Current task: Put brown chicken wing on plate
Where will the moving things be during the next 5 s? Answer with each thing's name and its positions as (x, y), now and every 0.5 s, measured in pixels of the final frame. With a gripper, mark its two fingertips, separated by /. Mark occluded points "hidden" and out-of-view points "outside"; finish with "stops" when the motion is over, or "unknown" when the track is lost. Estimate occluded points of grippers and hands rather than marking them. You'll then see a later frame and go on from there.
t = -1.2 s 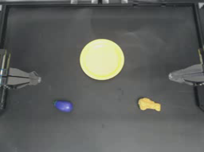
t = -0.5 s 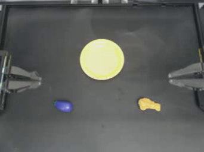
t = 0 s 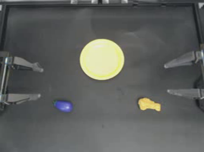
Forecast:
brown chicken wing: (149, 104) (149, 104) (149, 104) (149, 104) (149, 104) (149, 104) (149, 104) (144, 93) (136, 76) (121, 66) (109, 58)
right gripper: (164, 66)/(167, 91) (161, 73)/(163, 94) (156, 79)/(156, 100) (150, 86)/(150, 106) (147, 91)/(146, 110) (146, 94)/(145, 111) (147, 97)/(146, 110) (143, 88)/(143, 98) (135, 71)/(135, 81) (120, 61)/(120, 71) (108, 53)/(108, 62)

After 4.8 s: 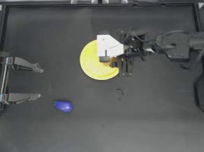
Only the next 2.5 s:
brown chicken wing: (112, 61) (105, 54) (103, 56) (101, 58) (101, 61) (101, 61)
right gripper: (111, 56)/(111, 65) (104, 49)/(104, 58) (102, 52)/(103, 61) (100, 54)/(101, 63) (99, 53)/(101, 66) (99, 50)/(101, 64)

